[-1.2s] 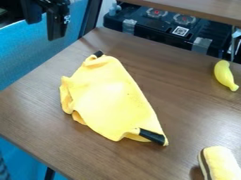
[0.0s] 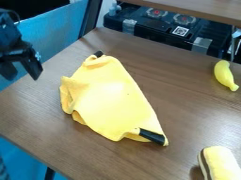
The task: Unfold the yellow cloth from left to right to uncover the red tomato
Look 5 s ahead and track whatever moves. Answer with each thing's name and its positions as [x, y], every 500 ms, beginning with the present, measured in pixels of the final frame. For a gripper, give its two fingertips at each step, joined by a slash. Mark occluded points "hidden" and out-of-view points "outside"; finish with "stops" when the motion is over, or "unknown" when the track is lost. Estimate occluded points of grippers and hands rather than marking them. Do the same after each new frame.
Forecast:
black robot gripper: [11, 79]/[36, 79] [15, 90]/[41, 90] [27, 95]/[53, 96] [36, 98]/[62, 99] [43, 96]/[68, 97] [48, 86]/[66, 86] [52, 76]/[65, 76] [45, 85]/[64, 85] [39, 99]/[66, 100] [49, 97]/[69, 98] [61, 91]/[68, 91]

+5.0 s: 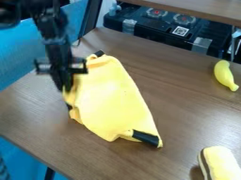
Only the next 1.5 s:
yellow cloth: [108, 100] [109, 101] [110, 98] [114, 94]
black robot gripper: [61, 91]/[68, 91] [69, 81]/[75, 81] [106, 66]/[112, 65] [139, 65]/[146, 63]

